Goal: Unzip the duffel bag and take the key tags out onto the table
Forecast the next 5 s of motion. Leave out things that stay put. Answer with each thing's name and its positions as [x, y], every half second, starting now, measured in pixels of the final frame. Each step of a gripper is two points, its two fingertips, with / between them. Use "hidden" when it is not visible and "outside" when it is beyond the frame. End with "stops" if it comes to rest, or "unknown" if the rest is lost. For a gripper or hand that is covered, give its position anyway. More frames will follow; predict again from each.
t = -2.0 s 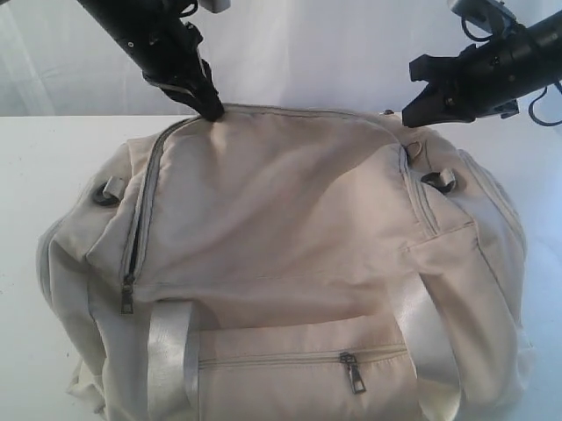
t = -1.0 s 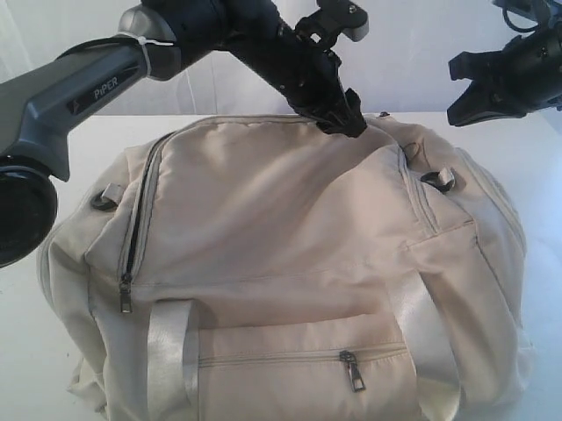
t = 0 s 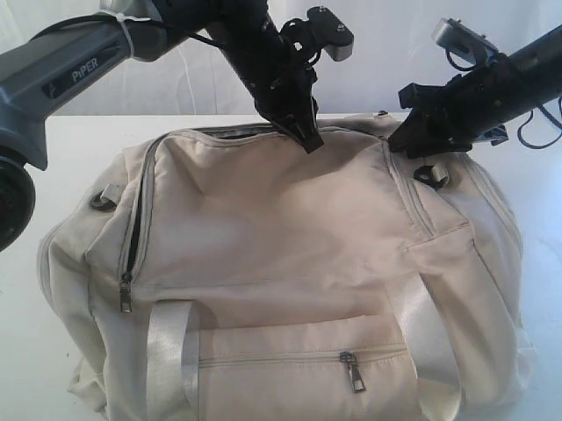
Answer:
robot's right gripper: [385, 148]/[402, 153] [385, 141]/[410, 150] [385, 143]/[398, 149] [391, 142]/[392, 143] [391, 128]/[392, 128] [402, 149]/[402, 149] [364, 137]/[397, 147] [377, 147]/[403, 151] [396, 152]/[397, 152] [399, 143]/[414, 135] [390, 173]/[409, 150]

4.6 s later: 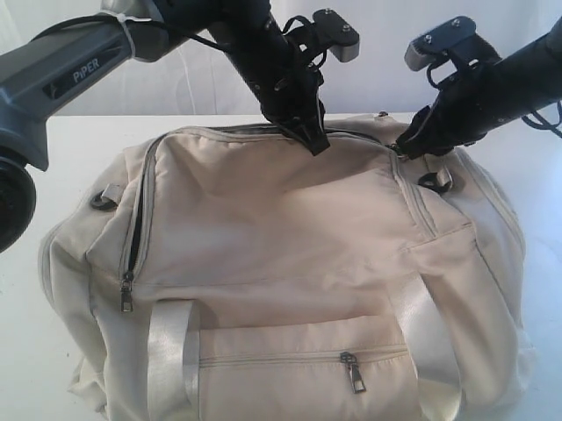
robot's left gripper: [323, 139]/[327, 142] [324, 140]/[327, 143] [323, 140]/[326, 143] [324, 140]/[327, 143] [328, 134]/[331, 136] [321, 123]/[325, 126] [299, 120]/[303, 123] [306, 127]/[310, 129] stops
robot's right gripper: [397, 153]/[419, 137] [384, 170]/[403, 146] [385, 144]/[404, 131] [394, 166]/[416, 158] [407, 161]/[431, 153] [415, 161]/[439, 153] [458, 174]/[458, 174] [405, 173]/[426, 155] [398, 164]/[417, 150] [403, 162]/[425, 151] [415, 195]/[438, 186]

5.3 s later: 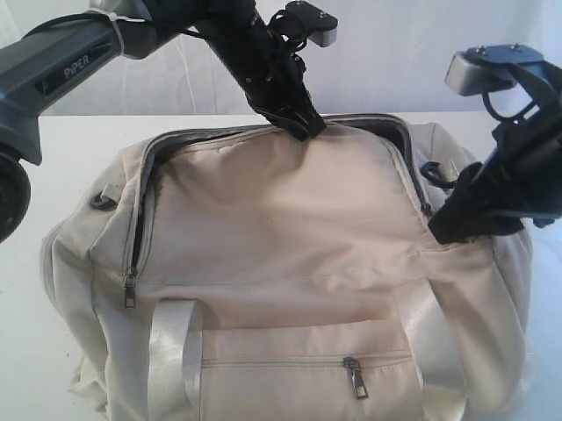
robot's left gripper: [308, 128]/[311, 130] [302, 138]/[305, 140] [320, 134]/[324, 136] [303, 268]/[307, 272] outside outside [170, 340]/[210, 394] [150, 363]/[182, 404] [167, 256]/[204, 287] [250, 203]/[285, 206] [246, 219]/[292, 223]
robot's right gripper: [431, 237]/[455, 227] [437, 270]/[464, 259] [443, 174]/[495, 158] [480, 156]/[540, 141] [453, 159]/[509, 151] [448, 157]/[503, 149] [292, 225]/[296, 224] [452, 395]/[452, 395] [495, 373]/[495, 373] [513, 243]/[513, 243] [496, 244]/[496, 244]

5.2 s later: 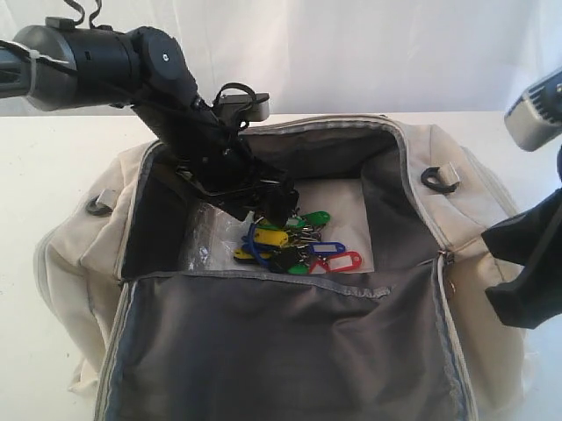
bunch of colourful key tags: [294, 239] [298, 243] [312, 246] [309, 229] [300, 199] [245, 145] [80, 155] [48, 225] [72, 263] [66, 278] [66, 279]
robot's left gripper: [253, 216]/[296, 217] [262, 232]/[301, 234] [284, 247]/[319, 245] [307, 232]/[313, 232] [295, 146]/[300, 147] [223, 68]/[229, 70] outside [40, 178]/[47, 179] [73, 197]/[86, 197] [61, 157]/[100, 156] outside
robot's right gripper: [488, 244]/[488, 243] [479, 244]/[479, 244] [478, 242]/[478, 242] [476, 239]/[477, 239] [472, 231]/[472, 231] [467, 225]/[467, 225] [468, 228]/[468, 228] [465, 231]/[465, 231] [465, 230]/[465, 230] stops

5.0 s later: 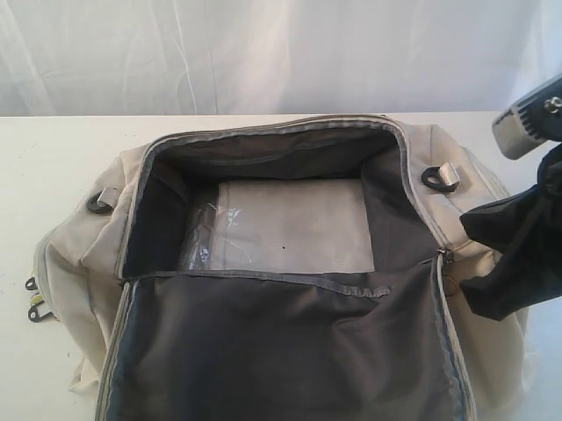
robot's left gripper: outside outside [61, 234]/[64, 233] [230, 260]/[233, 260] [233, 160]/[236, 160] outside outside outside outside outside outside
robot's right gripper: [465, 226]/[465, 226] [449, 230]/[449, 230] [446, 224]/[446, 224] [445, 223]/[446, 223] [445, 223]/[446, 223] [473, 219]/[473, 219] [498, 168]/[498, 168] stops

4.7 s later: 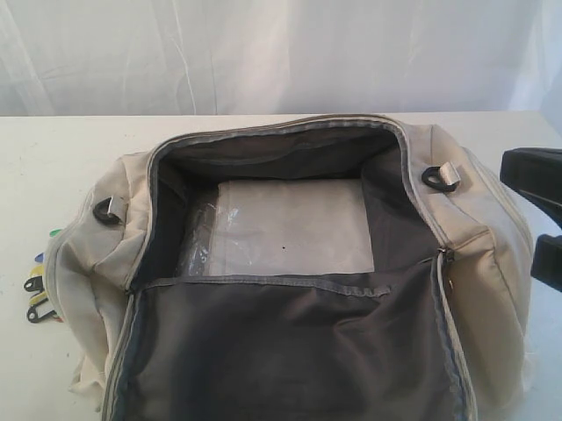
robot's right gripper: [500, 167]/[501, 167] [500, 167]/[501, 167] [500, 167]/[501, 167] outside outside outside outside outside stops

